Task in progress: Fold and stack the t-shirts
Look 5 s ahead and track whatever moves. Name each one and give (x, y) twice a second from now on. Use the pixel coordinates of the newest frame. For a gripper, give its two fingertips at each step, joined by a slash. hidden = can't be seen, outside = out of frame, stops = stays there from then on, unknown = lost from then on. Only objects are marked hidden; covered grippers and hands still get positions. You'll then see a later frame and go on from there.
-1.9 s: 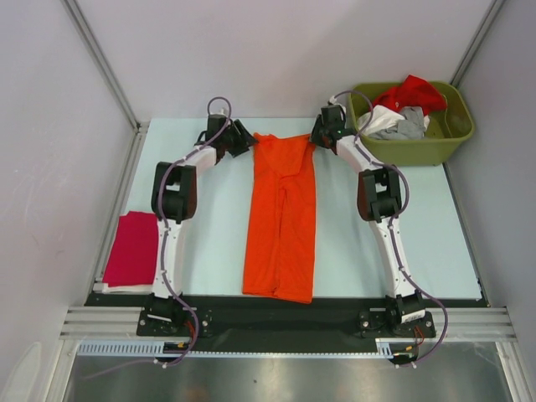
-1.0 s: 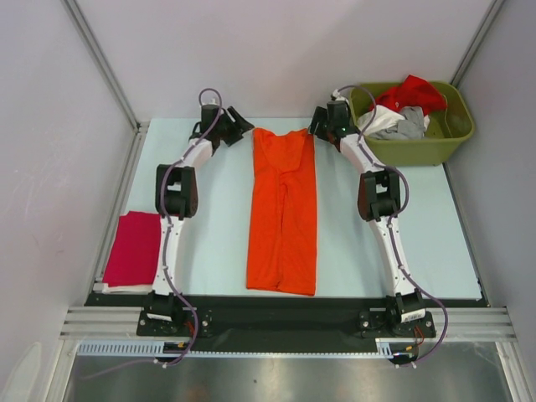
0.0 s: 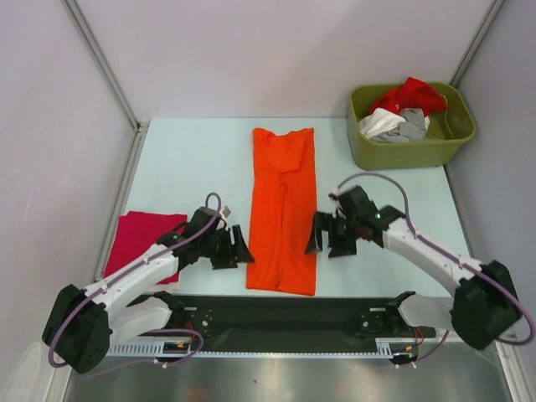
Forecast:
orange t-shirt: (283, 213) (283, 213) (283, 213) (283, 213) (283, 217) (283, 209) (282, 188) (282, 185) stops
robot's left gripper: (238, 265)/(254, 260) (237, 285)/(251, 282) (241, 283)/(254, 279) (250, 287)/(255, 286) (252, 293)/(252, 293) (254, 273)/(254, 273) (260, 195)/(260, 195) (258, 184)/(258, 184) (244, 170)/(250, 168) (271, 198)/(274, 197) (265, 177)/(268, 176)
robot's right gripper: (306, 252)/(328, 255) (309, 286)/(319, 289) (310, 287)/(322, 291) (306, 288)/(313, 290) (315, 294)/(315, 294) (315, 263)/(315, 263) (310, 195)/(310, 195) (310, 183)/(310, 183) (310, 164)/(322, 167) (293, 198)/(294, 198) (306, 176)/(307, 176)

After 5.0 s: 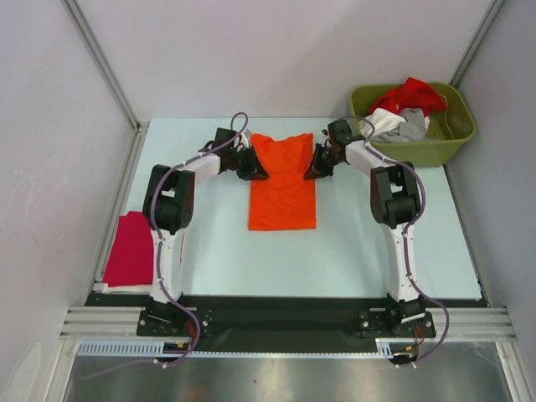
orange t-shirt: (282, 183) (282, 183) (282, 183) (282, 183) (282, 183) (282, 186) (286, 210) (287, 198) (286, 183) stops
robot's left gripper: (266, 178)/(268, 177) (242, 174)/(252, 170) (235, 230)/(243, 218) (250, 235)/(254, 223) (253, 231)/(255, 218) (254, 230)/(254, 230) (254, 258)/(254, 258) (253, 202)/(253, 202) (256, 158)/(256, 158) (256, 154)/(256, 154) (251, 158)/(256, 152)
robot's right gripper: (305, 178)/(306, 178) (306, 171)/(321, 174) (304, 221)/(321, 235) (309, 218)/(316, 235) (307, 217)/(312, 228) (313, 229)/(313, 229) (318, 260)/(318, 260) (320, 199)/(320, 199) (315, 153)/(315, 153) (312, 150)/(312, 150) (319, 150)/(328, 157)

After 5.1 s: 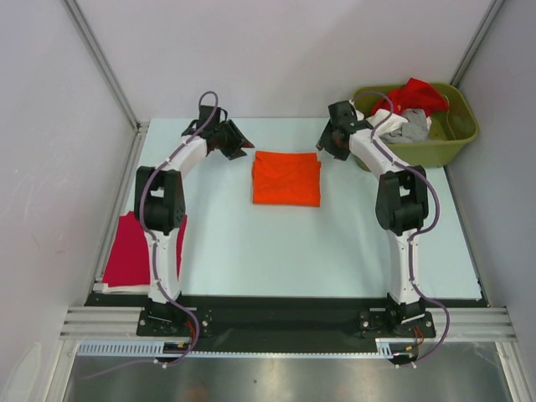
robot's left gripper: (246, 153)/(253, 147) (273, 164)/(277, 161) (254, 164)/(260, 159) (232, 149)/(240, 143) (215, 198)/(224, 189) (193, 209)/(202, 195) (179, 214)/(188, 197) (190, 212)/(199, 192) (220, 208)/(227, 188) (248, 203)/(253, 181) (258, 194)/(262, 173)
robot's right gripper: (321, 150)/(334, 157) (304, 167)/(304, 167) (319, 166)/(319, 166) (299, 166)/(323, 159) (283, 218)/(293, 193) (273, 221)/(273, 201) (264, 208)/(263, 192) (265, 200)/(265, 200) (272, 201)/(272, 201) (277, 204)/(277, 204) (278, 199)/(278, 199)

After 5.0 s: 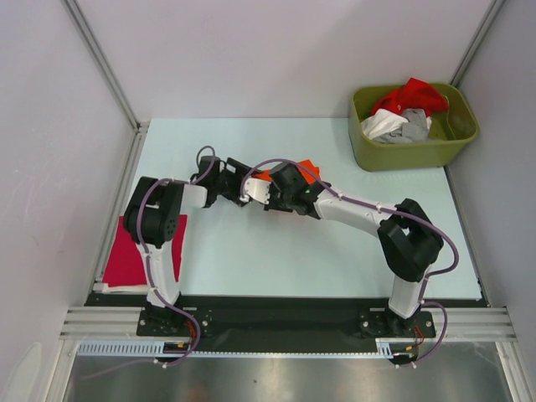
orange t-shirt: (287, 184) (287, 187) (260, 188) (232, 189) (199, 190) (174, 192) (166, 194) (156, 201) (153, 210) (151, 216) (153, 229)
robot's left gripper: (258, 194)/(262, 173) (264, 187)/(266, 178) (264, 185)/(264, 185) (226, 166)/(226, 166) (178, 161)/(178, 161) (152, 163)/(152, 163) (138, 167)/(138, 167) (123, 177)/(123, 177) (114, 191)/(114, 191) (113, 203)/(113, 203) (111, 230)/(111, 230)
robot's right gripper: (278, 199)/(278, 199) (279, 203)/(279, 203) (286, 233)/(294, 211) (295, 237)/(310, 214) (294, 244)/(308, 220) (290, 251)/(302, 226) (289, 252)/(301, 228) (287, 255)/(298, 231) (285, 257)/(297, 232) stops

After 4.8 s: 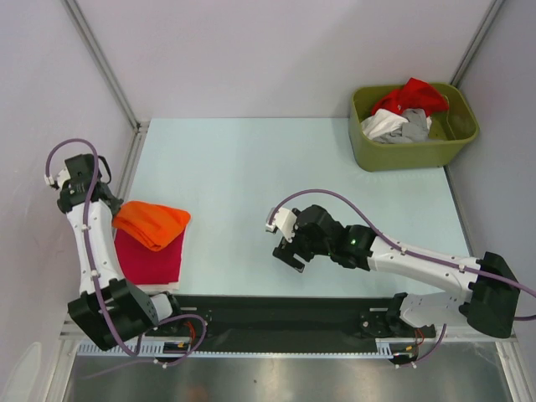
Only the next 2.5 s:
orange t-shirt: (152, 224) (154, 239) (148, 248) stops
robot's left gripper: (110, 218)/(110, 218) (117, 251)/(117, 251) (103, 279)/(116, 250) (205, 218)/(230, 205) (266, 246)/(272, 241) (266, 237)/(258, 232)
robot's right gripper: (284, 258)/(295, 234) (283, 258)/(294, 234) (282, 261)/(292, 236) (283, 268)/(301, 249) (317, 250)/(328, 255) (312, 250)/(319, 262)

